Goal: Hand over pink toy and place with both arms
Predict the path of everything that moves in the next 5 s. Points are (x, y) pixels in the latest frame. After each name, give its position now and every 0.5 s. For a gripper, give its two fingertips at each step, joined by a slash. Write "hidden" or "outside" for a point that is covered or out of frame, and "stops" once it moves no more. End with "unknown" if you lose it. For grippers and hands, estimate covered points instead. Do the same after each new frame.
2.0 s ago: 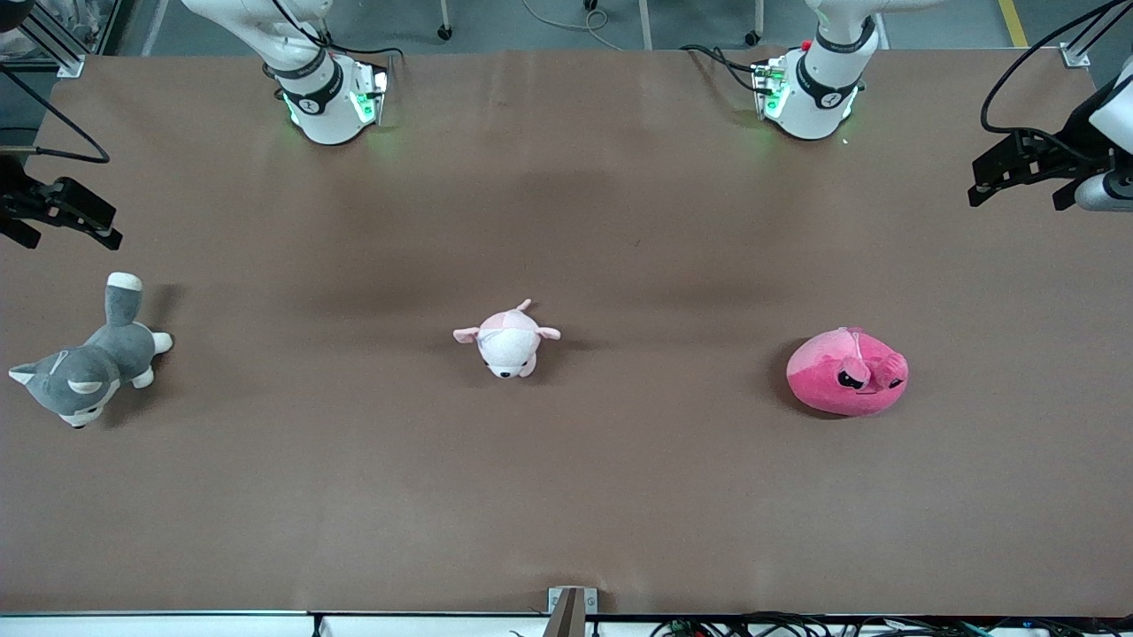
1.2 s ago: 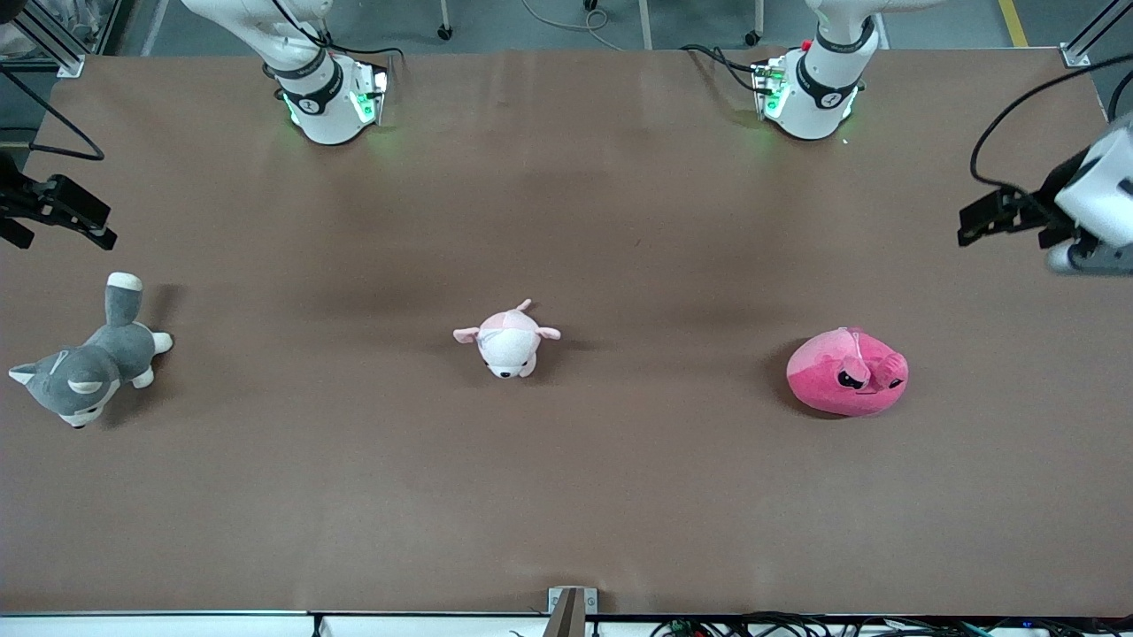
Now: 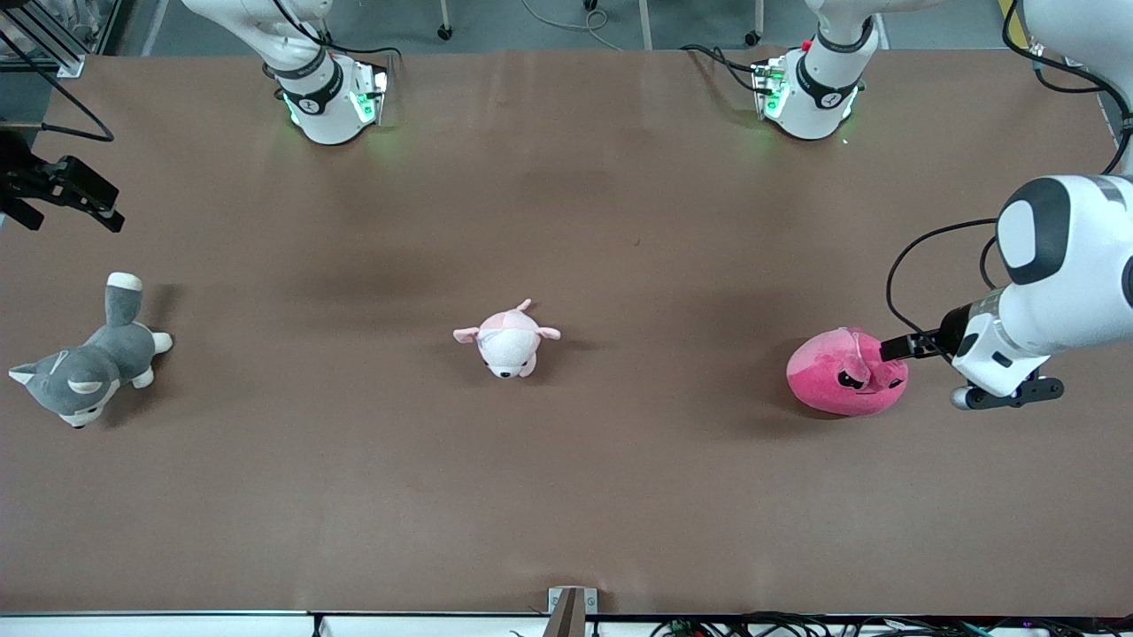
round bright pink plush toy: (846, 372) (846, 372) (846, 372) (844, 389) (757, 341) (671, 293) (517, 258) (436, 236) (420, 237) (414, 239) (411, 239)
robot's left gripper: (887, 355)/(940, 348) (874, 370)/(916, 363) (881, 370)/(897, 368) (872, 364)/(878, 363) (794, 319)/(800, 318) (677, 255)/(683, 254) (533, 215)/(539, 215) (435, 192)/(442, 192) (409, 194)/(415, 194) stops
robot's right gripper: (43, 225)/(118, 227) (37, 221)/(112, 223) (35, 218)/(111, 220) (30, 218)/(107, 220) (31, 218)/(108, 220) (34, 219)/(111, 221) (81, 230)/(156, 227) (198, 230)/(263, 212) (281, 245)/(326, 225) (306, 232)/(345, 211) (321, 225)/(360, 204)

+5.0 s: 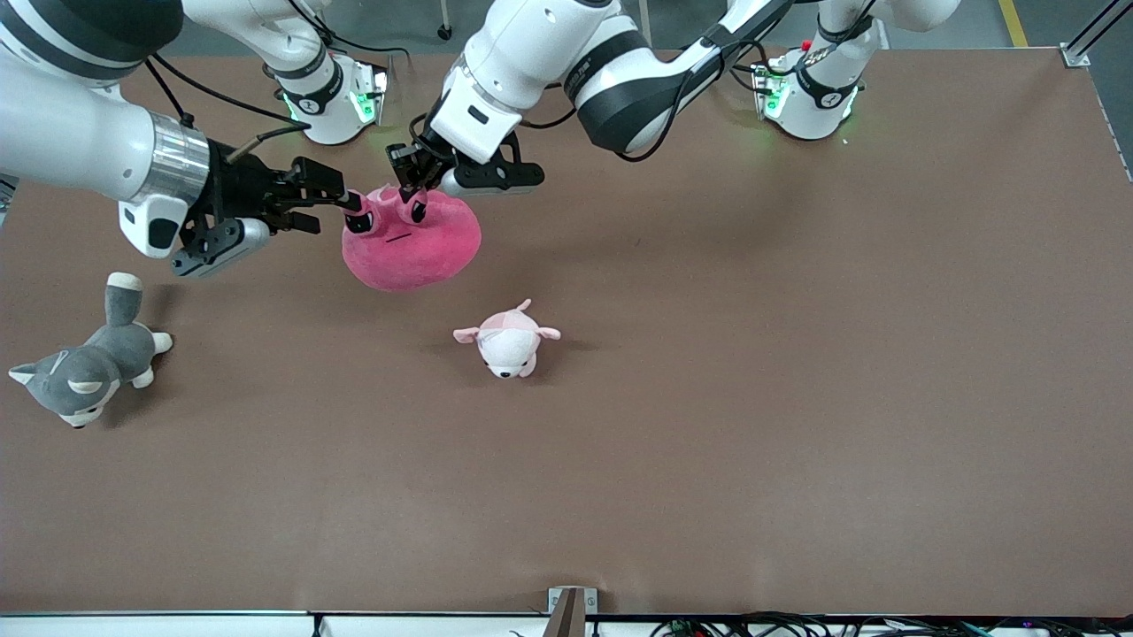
round bright pink plush toy: (411, 239) (410, 239) (409, 239) (418, 237) (416, 236) (367, 243) (326, 272) (296, 317) (287, 336) (285, 344) (287, 349)
robot's left gripper: (402, 196)/(408, 196) (402, 196)/(408, 196) (402, 196)/(408, 196) (402, 197)/(408, 196) (403, 199)/(410, 198) (392, 212)/(435, 208) (489, 266)/(548, 254) (695, 319)/(754, 297) (837, 344)/(903, 331) (956, 310)/(1030, 307) (1025, 240)/(1114, 236)
robot's right gripper: (321, 225)/(359, 204) (335, 221)/(374, 200) (341, 223)/(374, 204) (353, 219)/(372, 208) (361, 211)/(365, 208) (350, 201)/(355, 198) (270, 243)/(274, 241) (247, 294)/(250, 293) (237, 315)/(239, 313) (237, 327)/(239, 325) (241, 330)/(243, 328)

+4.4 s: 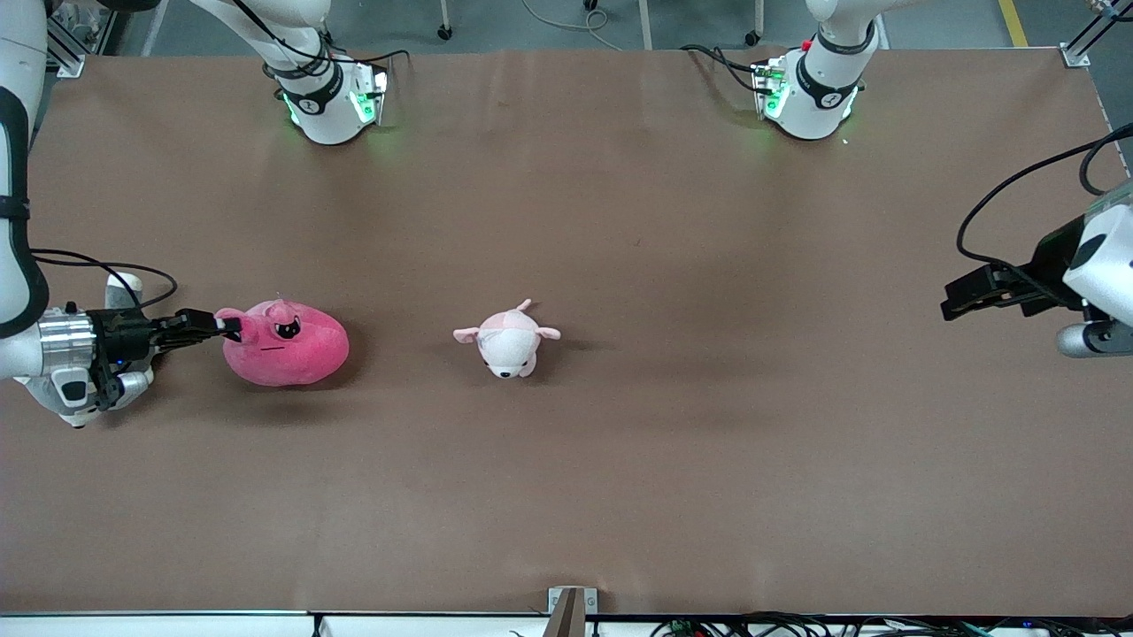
round bright pink plush toy: (285, 343) (287, 349) (289, 354) (291, 357) (293, 357) (292, 361) (285, 368) stops
robot's left gripper: (947, 314)/(1020, 310) (1020, 248)/(1107, 244) (1017, 213)/(1099, 210) (1009, 203)/(1091, 201) (1004, 202)/(1085, 200) (985, 196)/(1066, 196) (976, 197)/(1057, 198) (962, 206)/(1043, 208) stops
robot's right gripper: (237, 325)/(239, 324) (241, 330)/(243, 328) (242, 336)/(244, 334) (244, 341)/(246, 339) (249, 342)/(251, 340) (241, 349)/(248, 341) (181, 342)/(198, 326) (129, 304)/(171, 292) (76, 308)/(141, 302) (9, 321)/(85, 322) outside/(65, 306)

